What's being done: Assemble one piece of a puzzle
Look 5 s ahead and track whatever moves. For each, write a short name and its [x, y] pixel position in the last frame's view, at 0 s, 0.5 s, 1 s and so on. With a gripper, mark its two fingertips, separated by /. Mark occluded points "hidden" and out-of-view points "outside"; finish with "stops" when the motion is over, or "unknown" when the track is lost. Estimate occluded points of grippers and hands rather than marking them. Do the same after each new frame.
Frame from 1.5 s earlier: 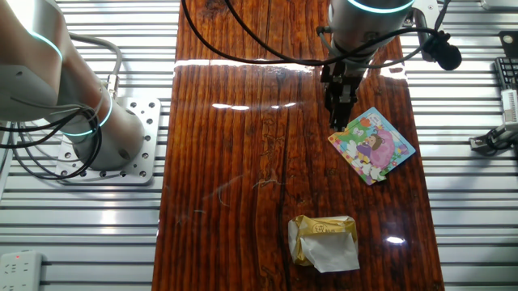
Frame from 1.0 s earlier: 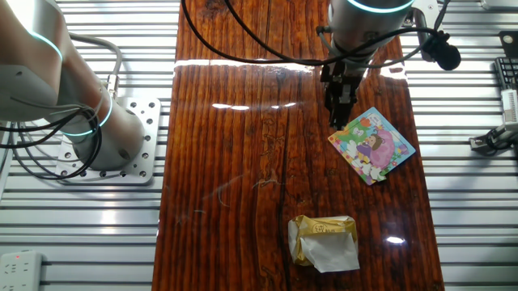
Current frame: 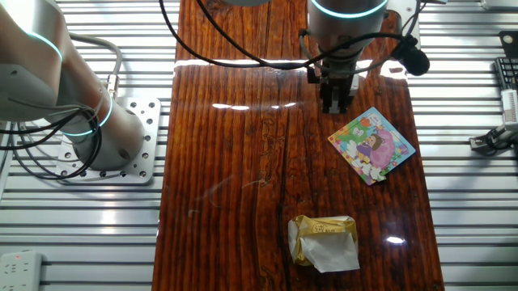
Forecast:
gripper: [332, 106]/[332, 107] [332, 106]/[332, 106] [333, 106]/[333, 106] [335, 105]/[335, 105] [340, 115]/[340, 115] [347, 114]/[347, 114] [346, 113]/[346, 113] [358, 132]/[358, 132] [401, 152]/[401, 152] [413, 150]/[413, 150] [404, 163]/[404, 163]

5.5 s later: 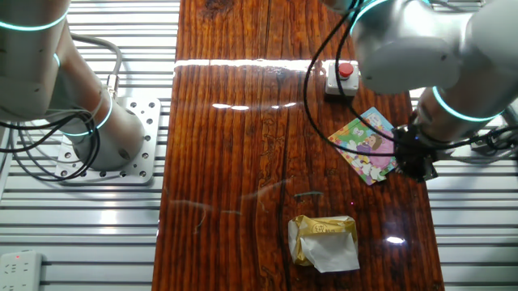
gripper: [398, 170]/[398, 170] [380, 175]/[380, 175] [380, 174]/[380, 174] [380, 174]/[380, 174] [380, 174]/[380, 174] [380, 175]/[380, 175] [380, 176]/[380, 176] [380, 176]/[380, 176] [380, 176]/[380, 176] [379, 174]/[381, 178] [375, 164]/[387, 186]

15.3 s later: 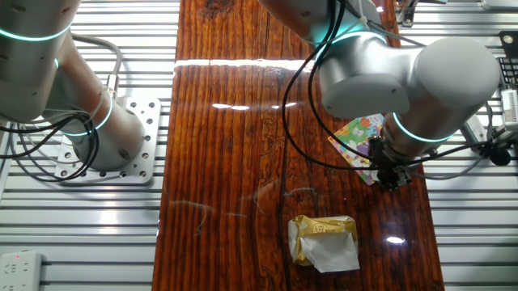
small colorful puzzle piece: [377, 173] [378, 172] [379, 171] [379, 170] [376, 166] [374, 163] [372, 162] [370, 160] [368, 158] stops
gripper: [375, 167]/[382, 182] [375, 168]/[382, 181] [375, 167]/[382, 180] [375, 166]/[383, 180] [373, 166]/[382, 178] [371, 165]/[380, 177] [369, 164]/[379, 176] [367, 164]/[377, 175] stops

